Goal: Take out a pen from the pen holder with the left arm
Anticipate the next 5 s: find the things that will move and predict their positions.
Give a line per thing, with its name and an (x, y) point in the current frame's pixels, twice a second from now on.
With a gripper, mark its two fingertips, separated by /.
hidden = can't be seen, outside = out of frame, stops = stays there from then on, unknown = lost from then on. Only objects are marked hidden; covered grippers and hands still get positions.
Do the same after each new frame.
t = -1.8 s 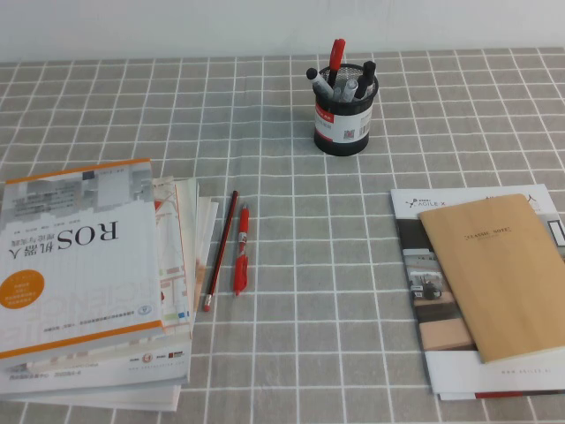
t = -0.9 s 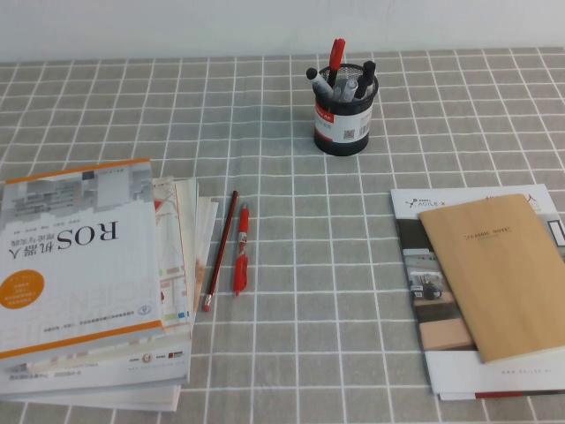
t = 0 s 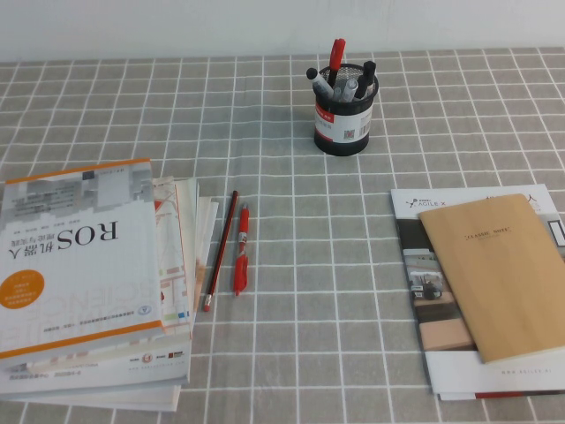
black robot gripper: outside outside outside outside (198, 69)/(194, 57) (231, 75)/(228, 64) (258, 80)/(256, 68) (280, 83)/(279, 70) (302, 86)/(302, 72) (314, 89)/(316, 73) (320, 93)/(325, 72)

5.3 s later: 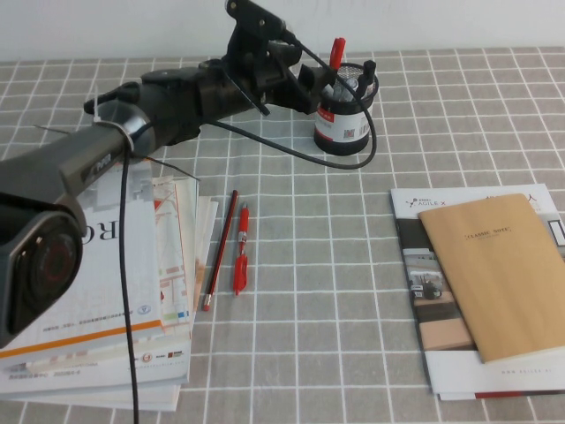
white marker with black cap: (334, 102) (335, 102) (340, 87) (338, 37) (297, 56) (234, 133) (227, 192) (247, 247) (248, 240) (250, 233) (255, 237)
black robot gripper: (324, 95)/(330, 72) (324, 88)/(326, 75) (328, 67)/(328, 57) (332, 24)/(332, 18) (296, 36)/(299, 30) (235, 88)/(243, 80) (224, 145)/(235, 139) (247, 200)/(260, 195) (252, 197)/(264, 194) (254, 195)/(267, 192) (255, 201)/(271, 199)

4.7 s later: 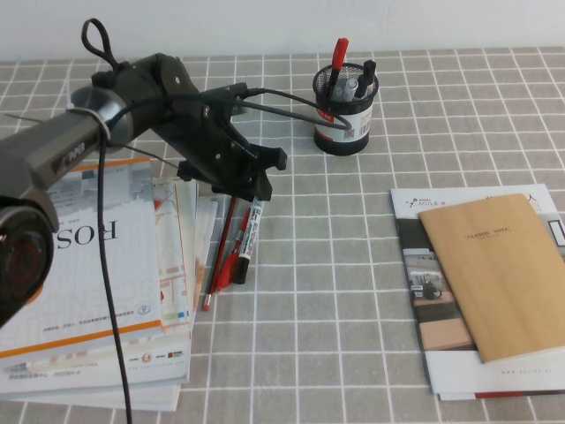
black robot gripper: (255, 199)/(268, 197) (254, 202)/(272, 200) (237, 176)/(252, 173) (201, 206)/(209, 196) (154, 282)/(158, 265) (137, 346)/(142, 327) outside outside outside outside outside

